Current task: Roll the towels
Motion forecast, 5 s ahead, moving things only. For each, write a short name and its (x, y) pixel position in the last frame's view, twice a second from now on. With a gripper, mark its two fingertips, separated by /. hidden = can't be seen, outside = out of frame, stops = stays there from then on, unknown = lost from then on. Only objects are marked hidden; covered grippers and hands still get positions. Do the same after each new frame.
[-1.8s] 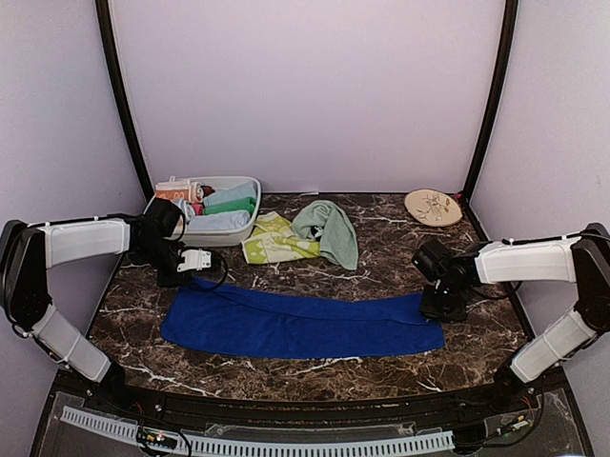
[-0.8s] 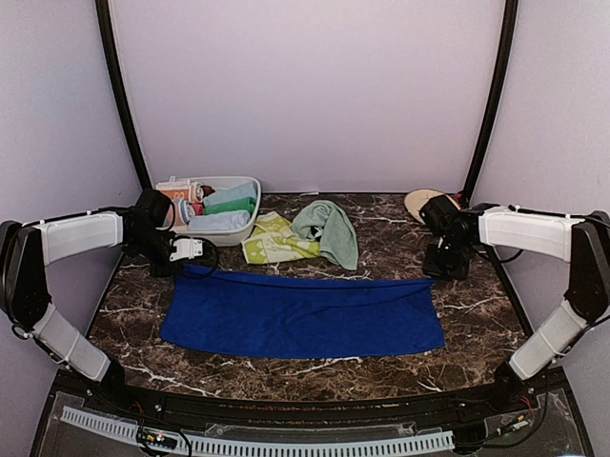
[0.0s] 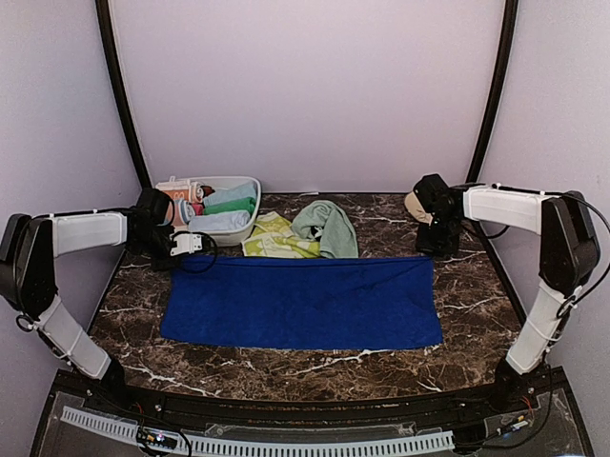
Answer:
blue towel: (301, 302) (299, 307) (299, 317) (300, 320) (302, 321) stops
robot's left gripper: (178, 257)/(178, 258) (177, 259)/(177, 260) (169, 281)/(169, 282) (166, 295)/(166, 296) (165, 303)/(165, 305) (161, 289)/(162, 310) (185, 325)/(184, 342) (180, 331)/(180, 339) (176, 328)/(176, 329) (187, 322)/(187, 330) (183, 324)/(183, 324)
robot's right gripper: (432, 253)/(432, 253) (441, 274)/(441, 274) (440, 293)/(441, 293) (442, 306)/(443, 306) (445, 322)/(446, 322) (441, 309)/(461, 315) (420, 307)/(434, 312) (420, 316)/(432, 320) (423, 320)/(434, 324) (412, 293)/(425, 299) (407, 306)/(418, 310)

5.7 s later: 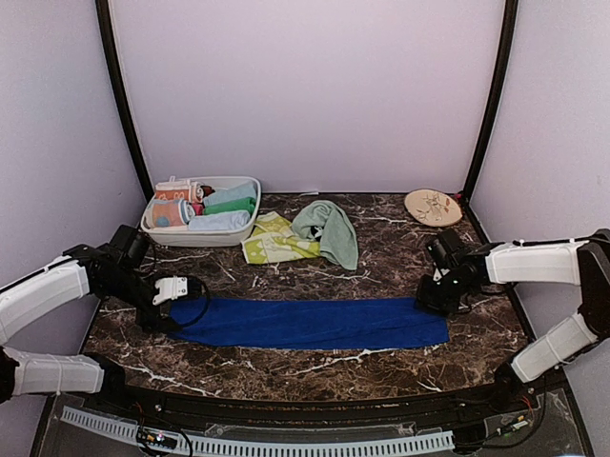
robot's left gripper: (179, 299)/(181, 329) (193, 289)/(198, 311) (191, 277)/(197, 300) (190, 278)/(196, 299) (190, 279)/(197, 298) (189, 275)/(196, 293) (189, 275)/(196, 292) (188, 275)/(195, 292) (184, 270)/(193, 291) (179, 266)/(189, 292) (177, 295)/(182, 320)
robot's right gripper: (416, 304)/(427, 309) (429, 325)/(440, 329) (419, 297)/(430, 301) (439, 323)/(449, 326) (410, 300)/(411, 300) (432, 330)/(432, 330) (440, 325)/(440, 325) (420, 337)/(421, 337) (439, 353)/(439, 353) (425, 307)/(450, 314) (421, 318)/(438, 322)

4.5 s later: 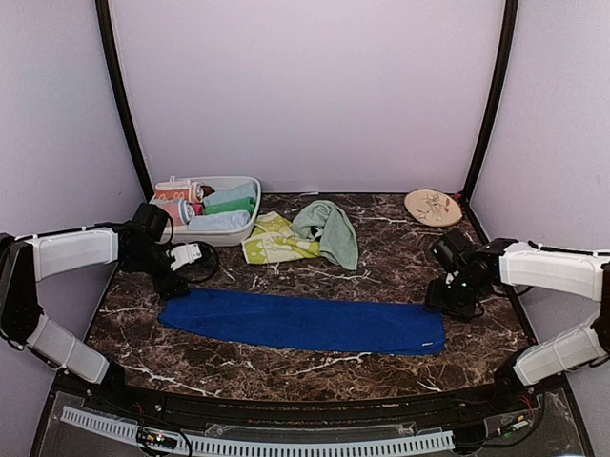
blue towel: (301, 323) (301, 323) (307, 321) (348, 311) (348, 307) (322, 308) (313, 310) (306, 312) (296, 313) (285, 315) (281, 316)
robot's left gripper: (179, 267)/(188, 294) (177, 295)/(182, 321) (183, 284)/(190, 312) (190, 291)/(195, 319) (186, 286)/(192, 311) (176, 287)/(183, 312) (175, 289)/(182, 314) (174, 289)/(181, 314) (173, 289)/(180, 314) (174, 292)/(182, 316) (179, 293)/(187, 315)
robot's right gripper: (426, 308)/(450, 316) (422, 318)/(436, 322) (438, 314)/(439, 314) (475, 271)/(475, 272) (406, 250)/(407, 250) (307, 275)/(307, 275) (278, 279)/(279, 279) (258, 292)/(258, 292) (246, 287)/(246, 288) (227, 307)/(227, 307) (219, 304)/(227, 309)

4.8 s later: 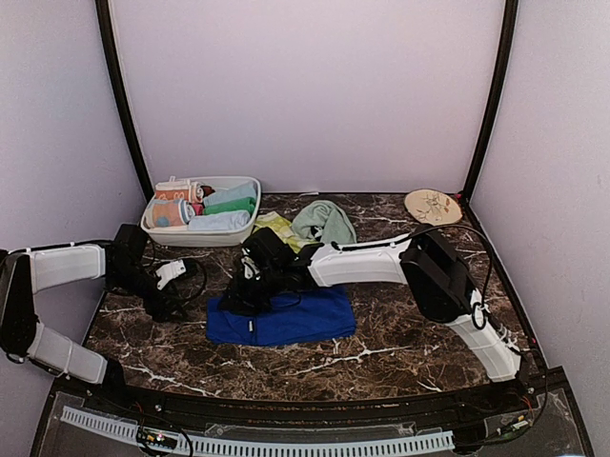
robot's left gripper: (178, 293)/(187, 316) (183, 283)/(192, 304) (195, 283)/(204, 300) (194, 286)/(203, 302) (193, 287)/(203, 303) (193, 293)/(202, 309) (194, 293)/(203, 309) (181, 284)/(191, 299) (202, 281)/(211, 297) (212, 320)/(215, 340) (211, 278)/(216, 307)
robot's right gripper: (219, 308)/(228, 313) (233, 279)/(241, 286) (239, 333)/(249, 338) (240, 321)/(257, 328) (240, 318)/(263, 323) (228, 324)/(251, 329) (212, 332)/(234, 335) (177, 349)/(199, 345) (260, 294)/(276, 295) (301, 300)/(308, 301) (293, 327)/(304, 329)

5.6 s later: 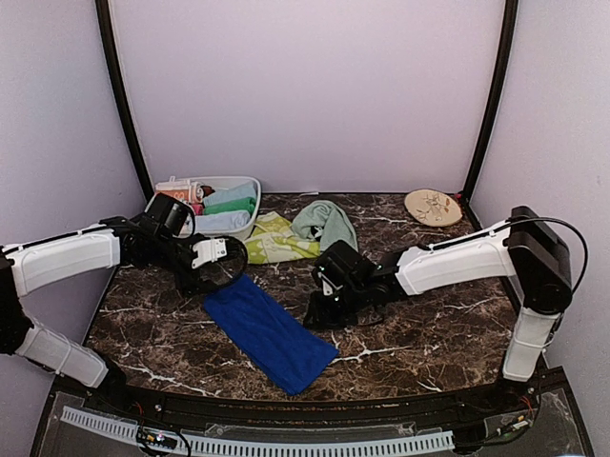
blue towel: (269, 333) (275, 338) (275, 338) (276, 336) (279, 324) (279, 311) stops
robot's left gripper: (213, 259)/(218, 290) (219, 282)/(225, 308) (220, 236)/(231, 262) (185, 222)/(201, 255) (218, 271)/(218, 307) (242, 332)/(232, 362) (251, 353)/(244, 374) (253, 354)/(252, 360) (249, 353)/(249, 356) (248, 351)/(248, 354) (246, 350)/(244, 355)
robot's right gripper: (305, 325)/(313, 326) (309, 371)/(316, 370) (274, 278)/(286, 279) (248, 306)/(255, 306) (269, 280)/(274, 282) (267, 271)/(283, 276) (311, 269)/(337, 264) (314, 368)/(332, 334) (297, 391)/(298, 365) (283, 370)/(282, 354) (283, 371)/(283, 358)

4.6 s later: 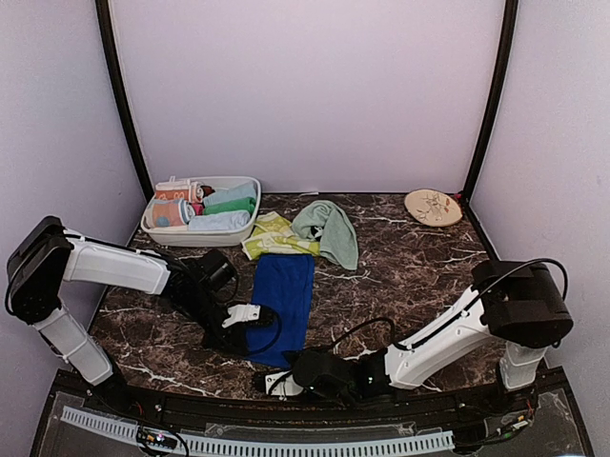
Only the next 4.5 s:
robot's left gripper: (247, 351)/(247, 355) (246, 346)/(244, 356) (232, 326)/(227, 356) (251, 338)/(244, 364) (256, 346)/(254, 353) (256, 350)/(256, 351) (258, 346)/(258, 347) (258, 347)/(258, 347) (258, 346)/(258, 348) (240, 323)/(238, 335)
robot's right gripper: (284, 369)/(284, 353) (283, 367)/(283, 365) (282, 355)/(282, 354) (283, 359)/(284, 359) (285, 358)/(285, 358) (291, 337)/(302, 333) (331, 288)/(364, 269) (284, 378)/(285, 347) (273, 369)/(272, 352) (274, 353)/(275, 350)

